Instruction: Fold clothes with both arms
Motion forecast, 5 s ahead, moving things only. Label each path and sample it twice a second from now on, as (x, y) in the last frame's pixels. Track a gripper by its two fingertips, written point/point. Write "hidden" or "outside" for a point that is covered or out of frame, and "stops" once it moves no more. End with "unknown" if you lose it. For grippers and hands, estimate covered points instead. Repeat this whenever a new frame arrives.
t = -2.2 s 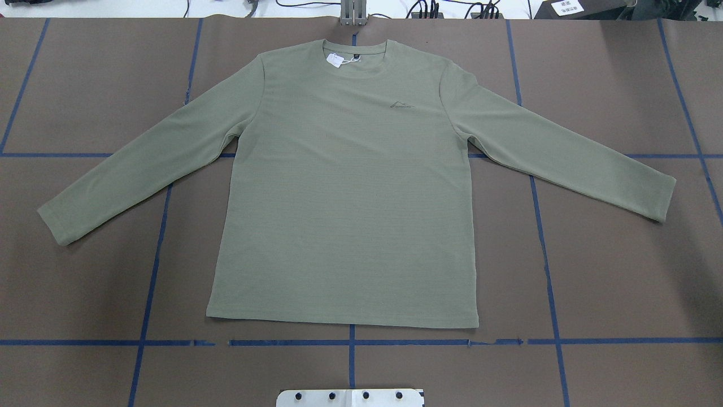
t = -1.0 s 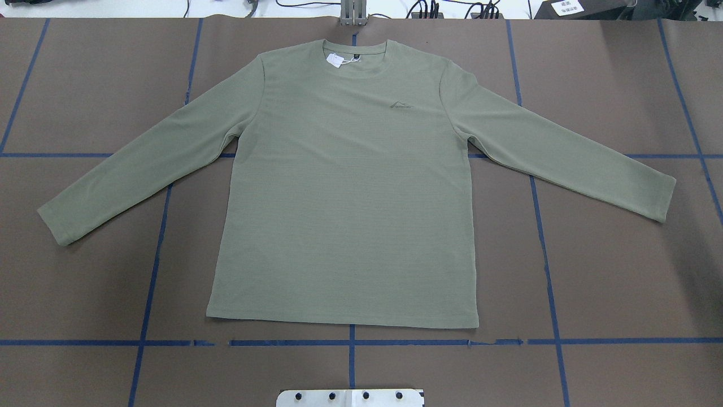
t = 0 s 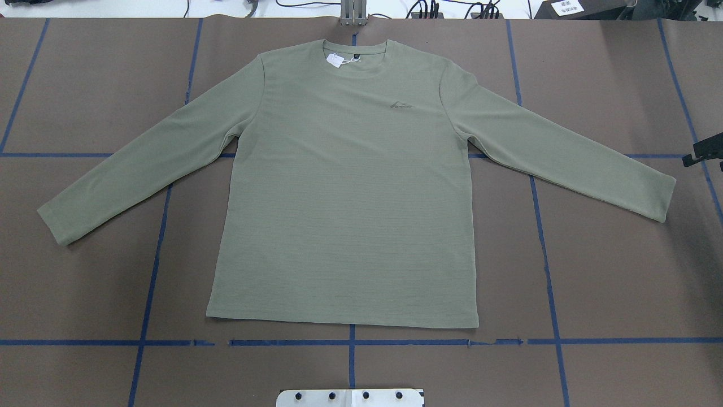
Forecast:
green long-sleeve shirt: (352, 183) (352, 183) (352, 183) (352, 183) (352, 183) (352, 183) (352, 183) (352, 183) (352, 183) (346, 182) (334, 182)
robot's right gripper: (685, 164)/(719, 168) (665, 162)/(700, 170) (658, 160)/(693, 170) (656, 168)/(687, 176) (652, 173)/(680, 181) (654, 176)/(680, 183) (657, 179)/(678, 185) (666, 182)/(667, 183) (663, 170)/(663, 171) (623, 137)/(624, 137) (501, 90)/(502, 90)

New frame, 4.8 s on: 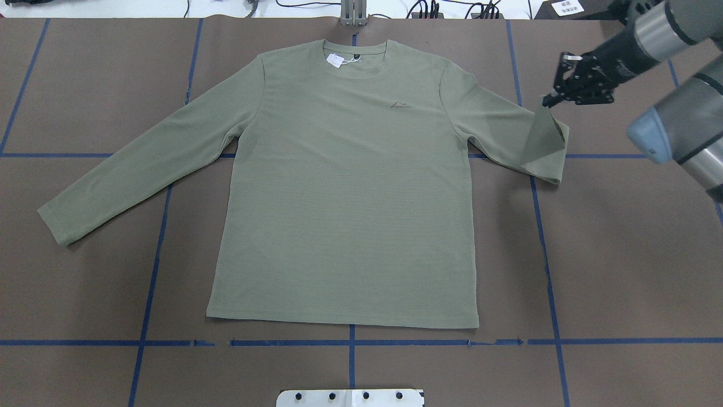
green long-sleeve shirt: (338, 182) (327, 183) (320, 185) stops
robot's left gripper: outside outside outside outside outside outside outside/(14, 169) (7, 194)/(41, 195) (21, 206)/(50, 206) (26, 210)/(52, 210) (29, 214)/(56, 214)
robot's right gripper: (547, 105)/(547, 105) (411, 79)/(411, 79) (298, 89)/(298, 90) (253, 115)/(254, 115) (239, 117)/(240, 117) (215, 114)/(245, 124) (218, 104)/(262, 123) (279, 99)/(320, 119) (306, 100)/(346, 120) stops

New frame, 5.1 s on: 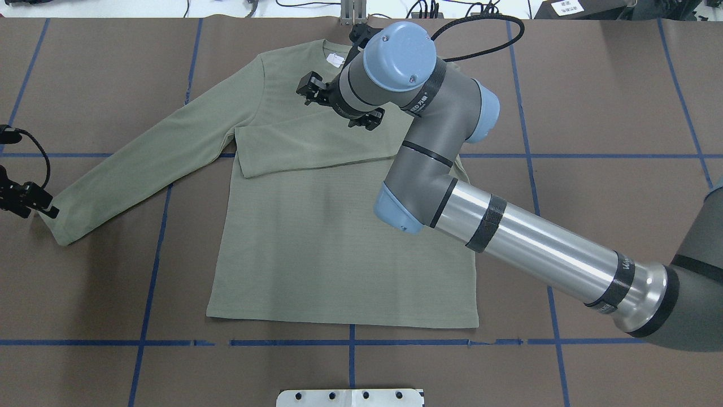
green long-sleeve shirt: (320, 185) (320, 185) (320, 185) (321, 185) (322, 185) (327, 185) (338, 186) (346, 188) stops
robot's left gripper: (30, 215)/(56, 215) (31, 217)/(57, 218) (34, 217)/(57, 217) (45, 215)/(55, 216) (58, 209)/(58, 209) (95, 182)/(95, 182) (188, 133)/(189, 133) (318, 90)/(319, 89) (414, 108)/(414, 108) (432, 124)/(432, 124) (450, 132)/(451, 132)
robot's right gripper: (310, 102)/(349, 122) (312, 103)/(352, 123) (313, 104)/(352, 124) (317, 105)/(356, 125) (328, 109)/(367, 129) (352, 106)/(390, 127) (436, 85)/(474, 105) (534, 61)/(570, 81) (593, 49)/(630, 66) stops

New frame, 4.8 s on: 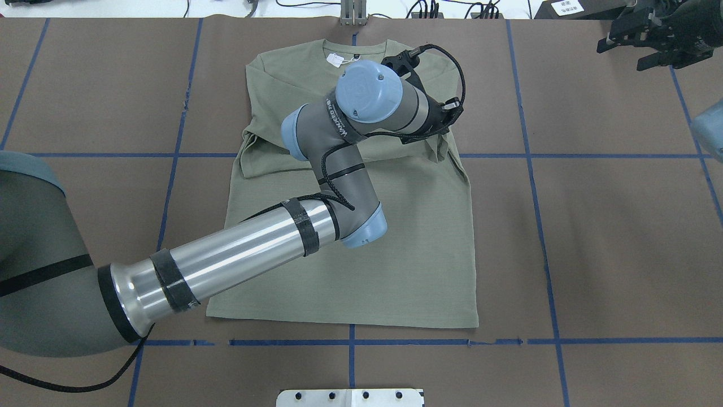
robot's left gripper: (444, 130)/(445, 130) (448, 141)/(468, 129) (414, 159)/(438, 146) (342, 163)/(363, 153) (296, 175)/(317, 165) (287, 176)/(308, 167) (285, 177)/(306, 167) (282, 178)/(303, 168) (279, 179)/(300, 169) (267, 191)/(288, 178) (247, 259)/(270, 245)
robot's right gripper: (599, 49)/(636, 65) (593, 53)/(630, 70) (561, 90)/(597, 109) (500, 164)/(536, 186) (461, 260)/(497, 281) (450, 311)/(485, 335) (456, 319)/(488, 340) (460, 320)/(485, 337) (471, 324)/(476, 328) (473, 324)/(473, 324) (471, 323)/(471, 323)

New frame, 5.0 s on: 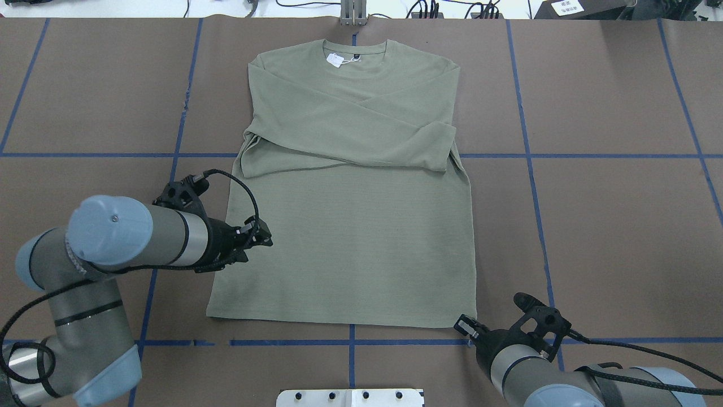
green long-sleeve shirt: (350, 190) (350, 190) (350, 190) (350, 190) (351, 191) (351, 192) (352, 194) (356, 204) (356, 187) (354, 157) (352, 138)
robot's left gripper: (247, 255)/(270, 241) (223, 307)/(246, 294) (207, 321)/(230, 309) (205, 323)/(226, 312) (211, 319)/(213, 318) (218, 320)/(219, 320) (213, 332)/(213, 332) (215, 341)/(215, 340) (234, 274)/(234, 274) (222, 169)/(222, 169) (221, 104)/(221, 104)
robot's right gripper: (471, 323)/(471, 323) (470, 323)/(471, 323) (470, 323)/(470, 323) (469, 323)/(470, 323) (469, 323)/(469, 323) (469, 323)/(470, 323) (485, 333)/(486, 333) (499, 333)/(499, 333) (491, 287)/(491, 287) (482, 201)/(483, 202) (475, 115)/(475, 115)

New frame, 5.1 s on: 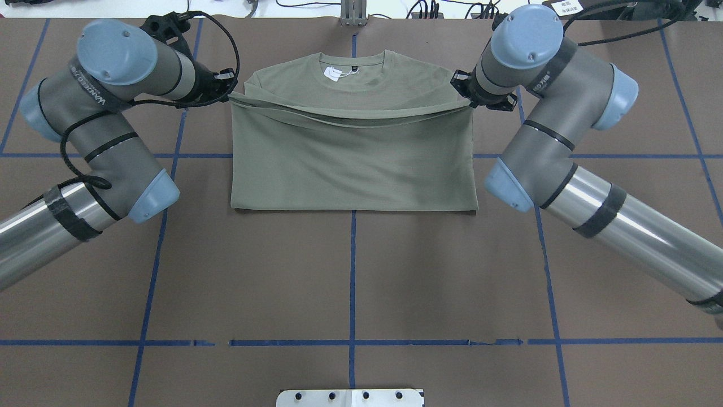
green long-sleeve shirt: (352, 136) (353, 130) (354, 128) (354, 128) (354, 128) (354, 128) (354, 128) (354, 128) (354, 128) (365, 145) (382, 169)
robot's left gripper: (224, 98)/(224, 98) (234, 80)/(234, 80) (233, 76)/(233, 76) (230, 77)/(239, 73) (231, 74)/(242, 69) (228, 75)/(240, 70) stops
robot's right gripper: (474, 104)/(474, 105) (468, 80)/(469, 80) (466, 80)/(467, 81) (462, 80)/(466, 81) (449, 93)/(479, 109) (452, 138)/(486, 158) (455, 160)/(485, 180) (458, 167)/(484, 186) (460, 172)/(484, 189) (464, 180)/(478, 191) (476, 193)/(477, 194)

